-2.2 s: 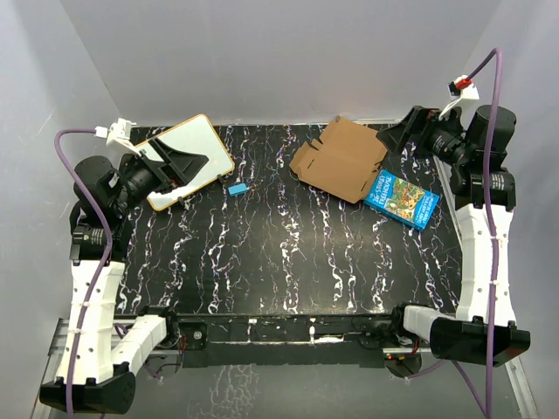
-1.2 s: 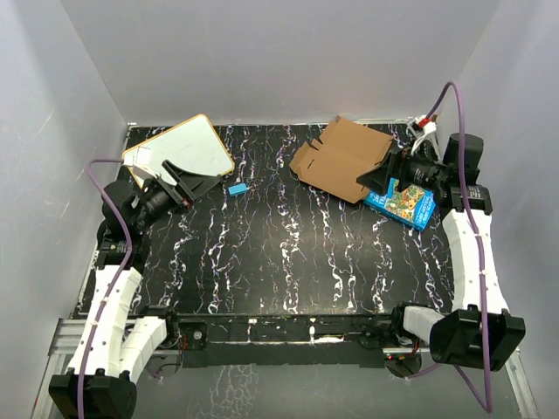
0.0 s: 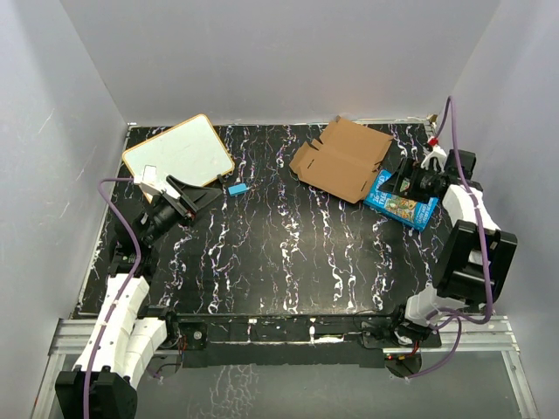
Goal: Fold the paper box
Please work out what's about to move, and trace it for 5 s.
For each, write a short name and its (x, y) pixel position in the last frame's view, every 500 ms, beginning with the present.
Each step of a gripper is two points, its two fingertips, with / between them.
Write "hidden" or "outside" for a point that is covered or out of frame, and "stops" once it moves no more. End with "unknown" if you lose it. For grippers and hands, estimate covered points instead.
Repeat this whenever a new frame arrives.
brown cardboard box: (341, 159) (341, 159) (341, 159) (341, 159) (341, 159) (337, 163) (331, 167) (323, 176) (318, 191) (314, 201) (309, 208)
robot's left gripper: (214, 202)/(220, 189) (215, 202)/(221, 189) (214, 202)/(220, 189) (215, 203)/(221, 189) (215, 203)/(221, 189) (215, 204)/(221, 190) (215, 204)/(221, 190) (214, 205)/(221, 191) (214, 208)/(222, 194) (217, 219)/(225, 205) (223, 225)/(231, 210)
robot's right gripper: (380, 187)/(400, 194) (372, 179)/(391, 186) (368, 174)/(383, 179) (370, 177)/(381, 181) (372, 178)/(380, 181) (374, 179)/(377, 180) (373, 182)/(375, 182) (369, 179)/(370, 180) (368, 191)/(369, 191) (364, 205)/(364, 204) (362, 206)/(363, 205)

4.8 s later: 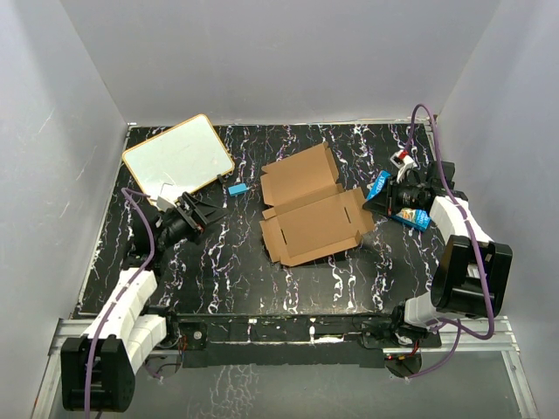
brown cardboard box: (311, 207) (307, 210) (301, 208) (290, 229) (289, 230) (291, 214) (289, 212) (284, 204) (275, 208) (271, 216) (271, 218)
robot's left gripper: (220, 224)/(228, 209) (229, 225)/(237, 210) (239, 219)/(248, 205) (245, 203)/(251, 191) (247, 203)/(250, 194) (247, 204)/(250, 197) (251, 204)/(253, 200) (247, 194)/(247, 194) (238, 198)/(238, 198) (237, 209)/(237, 209) (238, 209)/(238, 209)
robot's right gripper: (363, 205)/(364, 205) (358, 206)/(359, 206) (354, 201)/(354, 201) (343, 218)/(343, 217) (344, 215)/(344, 215) (347, 203)/(348, 203) (347, 204)/(348, 203) (348, 200)/(350, 198) (343, 217)/(354, 203) (333, 213)/(341, 194) (320, 207)/(326, 193)

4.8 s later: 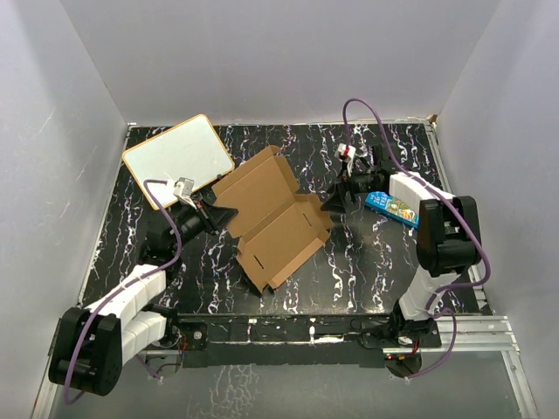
brown cardboard box: (271, 218) (273, 217) (276, 215) (280, 213) (285, 213) (288, 215) (292, 218) (285, 213) (283, 219) (282, 223) (281, 214)
robot's left gripper: (237, 209)/(238, 209) (239, 209)/(239, 210) (242, 208)/(242, 208) (245, 207)/(246, 208) (241, 196)/(253, 209) (242, 194)/(252, 202) (252, 199)/(253, 201) (247, 202)/(248, 203) (243, 207)/(243, 207) stops
robot's right gripper: (320, 207)/(327, 191) (315, 206)/(318, 187) (300, 185)/(306, 170) (296, 181)/(296, 179) (307, 181)/(307, 180) (309, 186)/(309, 184) (309, 187)/(309, 185) (322, 197)/(326, 176) (343, 208)/(356, 194) (346, 202)/(354, 197) (338, 199)/(343, 193)

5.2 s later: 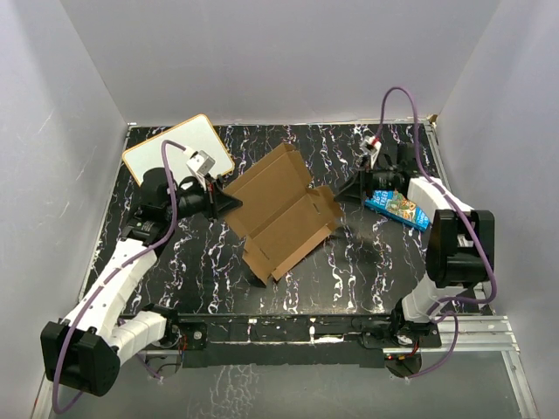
brown cardboard box: (280, 211) (277, 200) (279, 207) (287, 216) (290, 233) (286, 232) stops
robot's left gripper: (242, 201)/(243, 202) (243, 189)/(244, 190) (249, 191)/(250, 192) (259, 205)/(260, 206) (254, 212)/(255, 213) (252, 216)/(253, 216) (253, 217)/(254, 217) (257, 217)/(257, 217) (258, 219)/(258, 220) stops
robot's right gripper: (333, 198)/(338, 189) (327, 199)/(328, 197) (326, 207)/(327, 206) (328, 212)/(329, 211) (346, 212)/(356, 201) (337, 268)/(331, 240) (328, 275)/(320, 259) (317, 261)/(315, 257) (312, 257)/(312, 254) (309, 255)/(309, 250) (318, 252)/(317, 236)

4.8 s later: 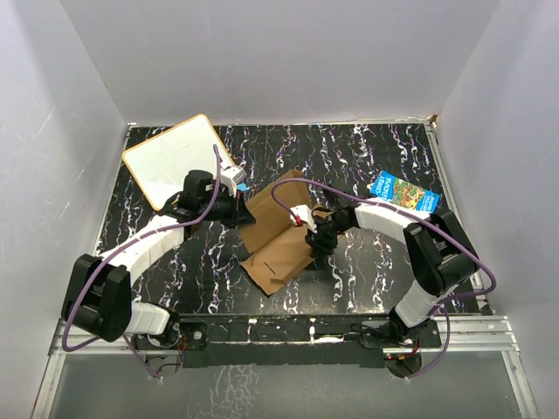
brown cardboard box: (283, 231) (288, 234) (293, 237) (301, 228) (303, 222) (302, 224) (301, 223) (299, 222) (300, 224) (300, 226) (295, 224)
robot's left gripper: (256, 221)/(257, 221) (254, 227)/(255, 228) (255, 228)/(256, 228) (260, 217)/(261, 217) (260, 211)/(261, 212) (259, 214)/(260, 215) (259, 214)/(260, 215) (259, 213)/(259, 214) (259, 212)/(260, 213) (259, 212)/(259, 213) (255, 210)/(256, 211)
robot's right gripper: (311, 255)/(310, 245) (329, 238)/(332, 224) (335, 221)/(341, 211) (346, 181)/(349, 174) (346, 197)/(348, 181) (340, 200)/(340, 186) (334, 210)/(333, 197) (332, 213)/(330, 202) (330, 213)/(329, 205) (329, 212)/(329, 210) (336, 216)/(335, 199)

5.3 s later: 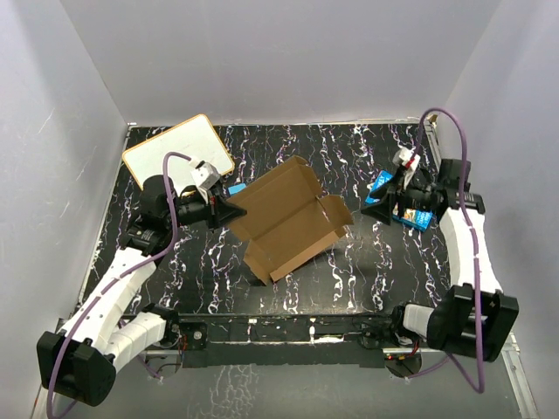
brown cardboard box: (287, 219) (287, 214) (288, 212) (289, 209) (291, 208) (292, 205) (292, 204) (293, 202) (293, 198) (294, 196) (297, 195)
robot's left gripper: (247, 210)/(248, 210) (247, 206)/(248, 207) (247, 206)/(248, 207) (248, 206)/(249, 206) (250, 205)/(250, 206) (250, 204)/(250, 204) (251, 205)/(252, 205) (251, 204)/(251, 204) (253, 202)/(253, 203) stops
robot's right gripper: (361, 209)/(369, 195) (363, 219)/(367, 218) (349, 218)/(351, 219) (347, 217)/(349, 218) (346, 219)/(348, 220) (358, 214)/(360, 213) (358, 210)/(361, 212) (352, 212)/(353, 213) (353, 209)/(354, 210) (363, 203)/(363, 204) (364, 200)/(364, 202)

